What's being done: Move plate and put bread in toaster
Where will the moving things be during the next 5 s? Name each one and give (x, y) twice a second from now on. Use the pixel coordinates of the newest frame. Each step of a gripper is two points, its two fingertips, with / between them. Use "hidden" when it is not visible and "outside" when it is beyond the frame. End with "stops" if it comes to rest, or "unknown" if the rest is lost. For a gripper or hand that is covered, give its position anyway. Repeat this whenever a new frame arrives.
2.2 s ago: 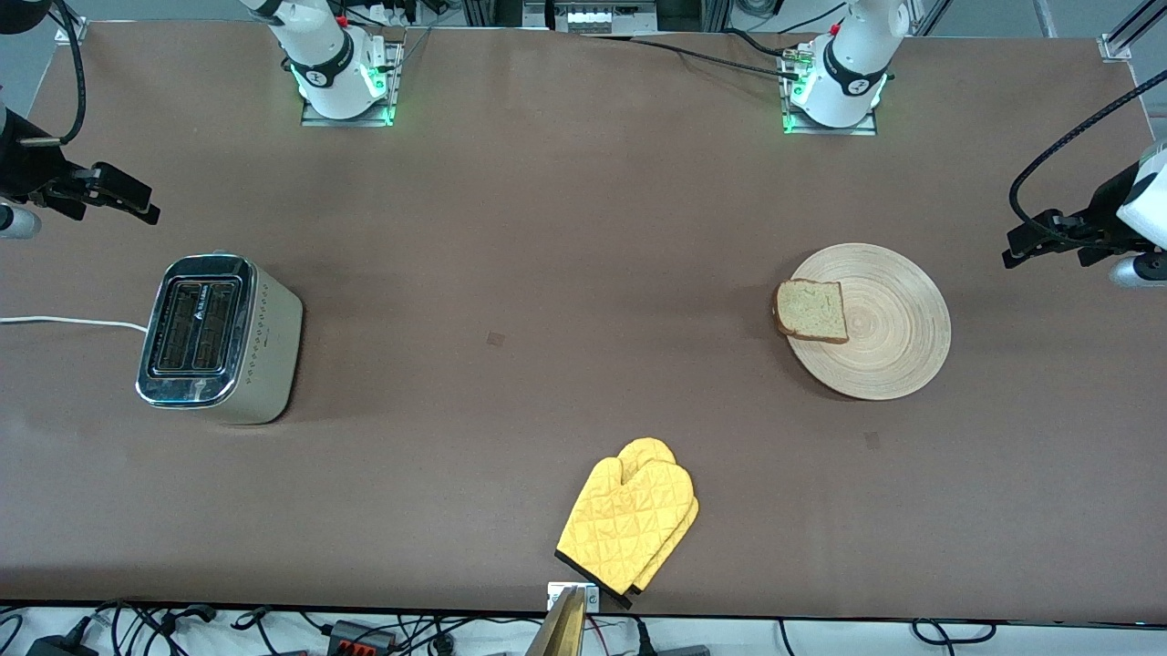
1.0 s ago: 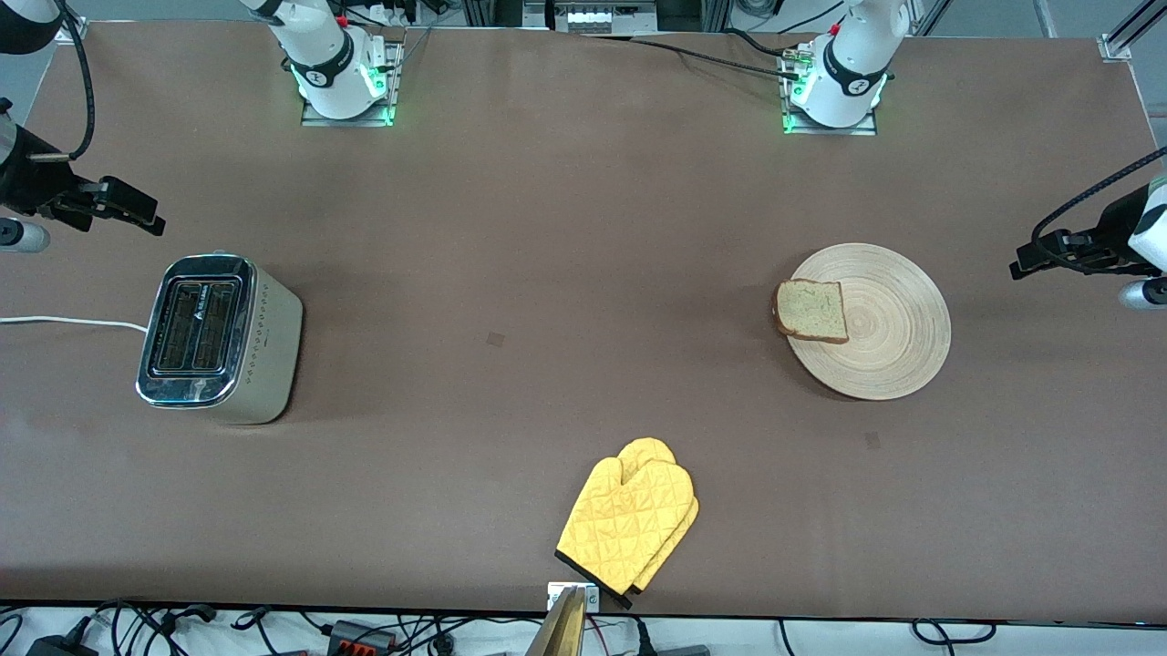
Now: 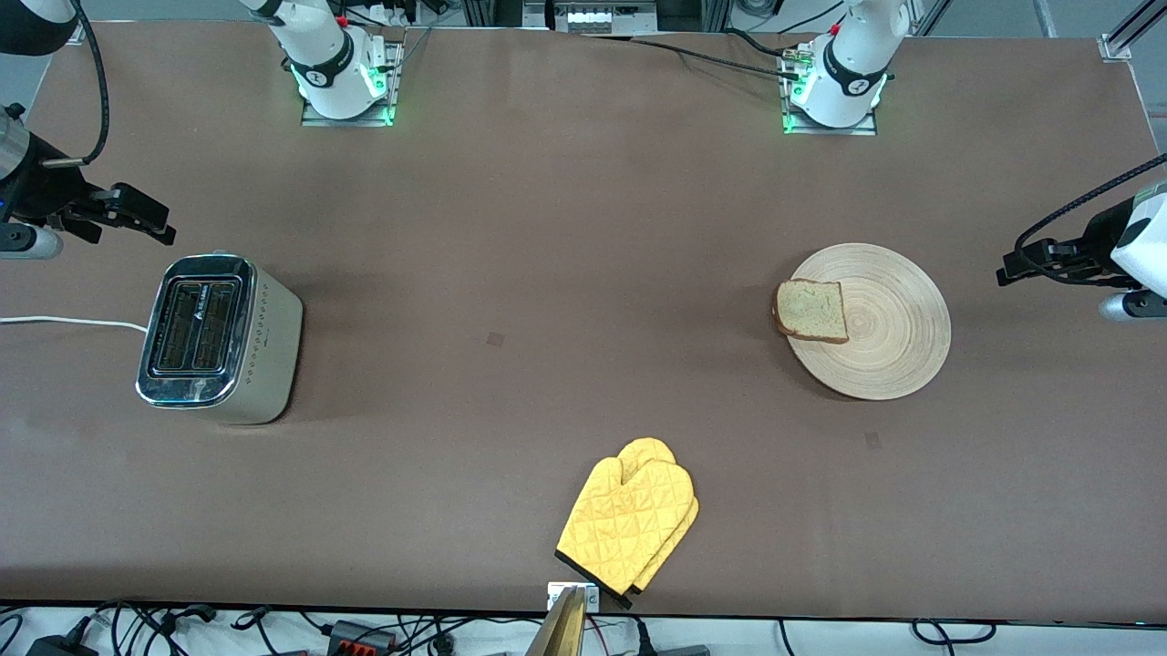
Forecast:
round wooden plate: (868, 321) (868, 321) (868, 321) (868, 321) (868, 321) (868, 321) (868, 321) (866, 321) (834, 321) (784, 322) (683, 325)
slice of bread: (811, 310) (811, 310) (811, 310) (811, 310) (811, 310) (811, 310) (811, 310) (808, 310) (776, 309) (726, 307) (625, 307)
robot's left gripper: (1001, 279)/(1066, 277) (1002, 277)/(1069, 276) (999, 258)/(1066, 258) (1014, 278)/(1063, 279) (990, 310)/(1016, 317) (958, 321)/(977, 331) (932, 317)/(947, 326) (922, 314)/(931, 320) (922, 315)/(923, 316) (865, 318)/(866, 319) (755, 331)/(755, 333)
robot's right gripper: (101, 237)/(168, 239) (131, 250)/(197, 249) (141, 254)/(206, 252) (176, 263)/(238, 258) (179, 266)/(242, 261) (181, 267)/(243, 262) (203, 267)/(266, 259) (211, 271)/(277, 264) (220, 272)/(285, 267) stops

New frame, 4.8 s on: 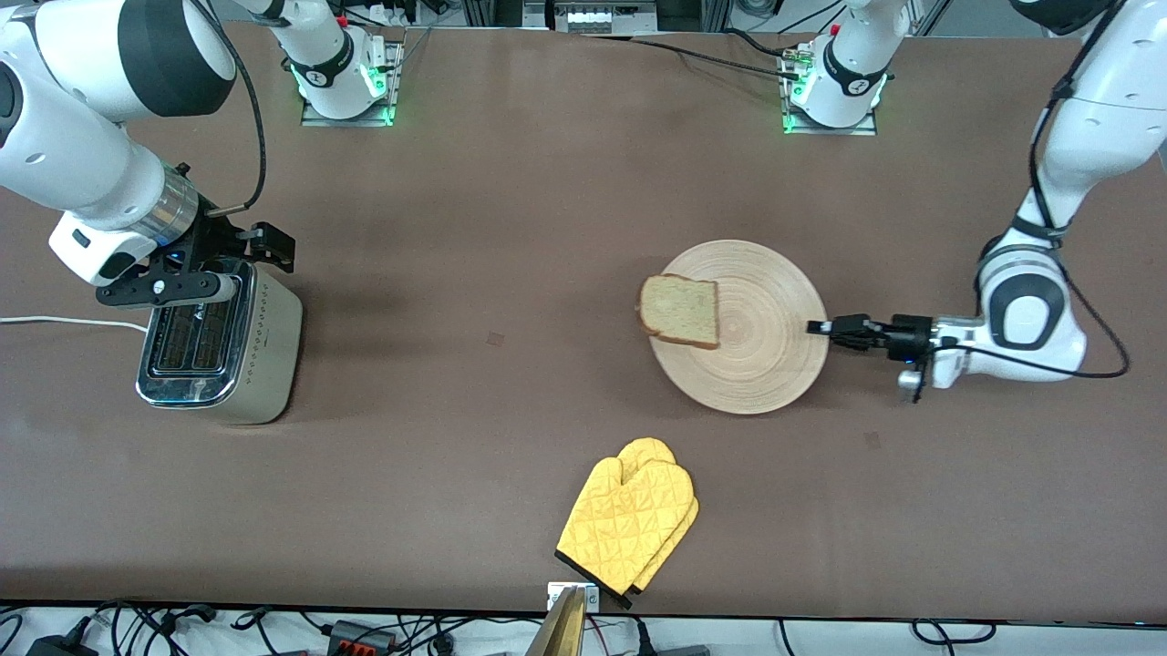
round wooden plate: (738, 326) (611, 319) (548, 296) (544, 305) stops
slice of bread: (680, 310) (554, 299) (495, 276) (493, 287) stops
robot's left gripper: (804, 328)/(805, 330) (675, 322)/(676, 324) (616, 300)/(618, 302) (608, 307)/(610, 309) (615, 318)/(625, 325) (709, 324)/(717, 333) (850, 312)/(862, 324) (977, 285)/(1007, 298) (992, 278)/(1062, 303) (1005, 283)/(1080, 307) (1004, 276)/(1083, 287)
robot's right gripper: (222, 272)/(286, 266) (224, 274)/(288, 268) (224, 274)/(288, 268) (226, 273)/(290, 268) (228, 273)/(291, 267) (263, 278)/(323, 271) (336, 282)/(387, 276) (392, 284)/(436, 282) (430, 291)/(471, 290) (439, 287)/(477, 287) (457, 281)/(470, 280)

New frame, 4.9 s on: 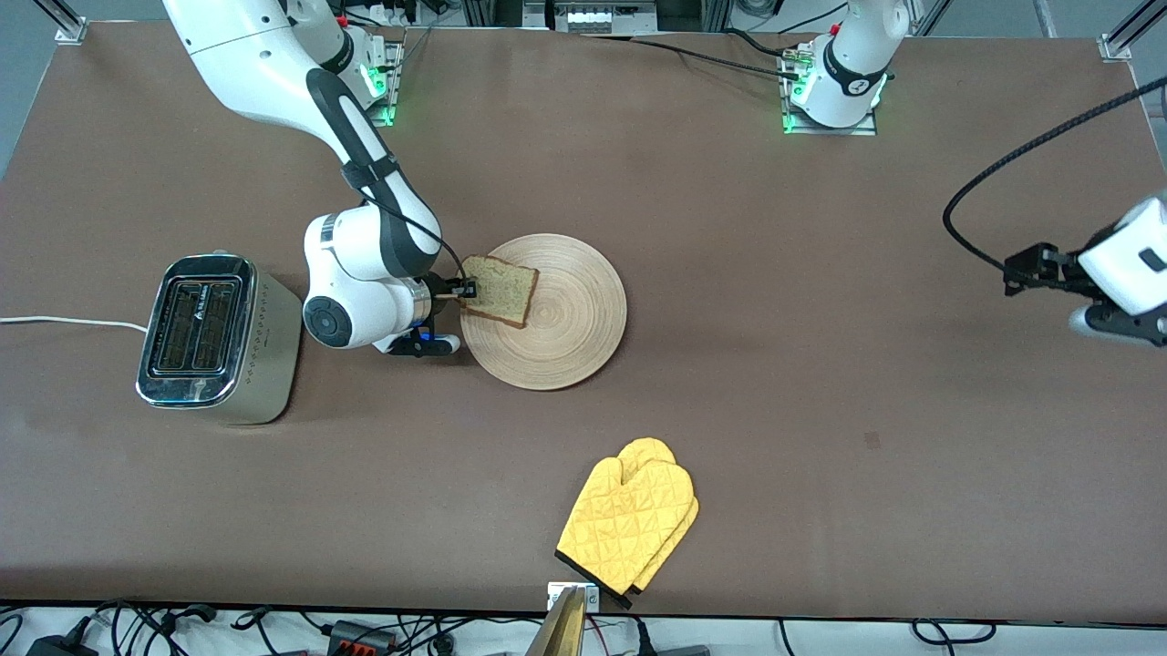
slice of bread: (496, 290) (492, 291) (392, 290) (292, 289) (195, 288) (185, 303) (175, 318) (178, 321) (184, 307) (189, 308) (193, 311)
robot's left gripper: (1010, 288)/(1090, 301) (1001, 248)/(1079, 253) (1013, 252)/(1091, 256) (1000, 238)/(1078, 244) (997, 231)/(1075, 238) (1007, 234)/(1087, 240) (1019, 235)/(1097, 239) (1015, 235)/(1093, 239) stops
robot's right gripper: (455, 281)/(472, 281) (462, 283)/(466, 283) (403, 282)/(408, 281) (255, 282)/(261, 282) (150, 265)/(157, 265) (142, 281)/(148, 281) (127, 299)/(134, 298) (135, 302)/(142, 302) (144, 285)/(151, 285) (164, 288)/(170, 288) (176, 299)/(188, 299)

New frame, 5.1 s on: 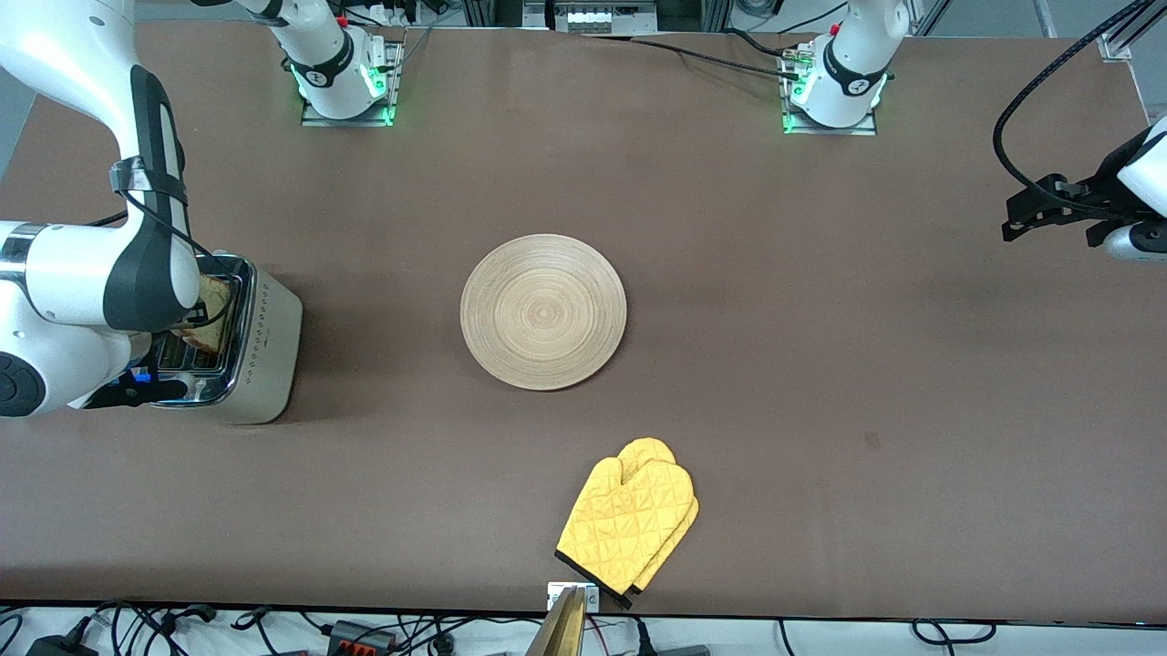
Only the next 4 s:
robot's right gripper: (173, 301)/(190, 300) (118, 307)/(188, 302) (87, 296)/(163, 291) (71, 292)/(148, 293) (72, 287)/(148, 288) (65, 296)/(137, 297) (83, 268)/(152, 269) (89, 234)/(158, 235) (90, 229)/(159, 230)

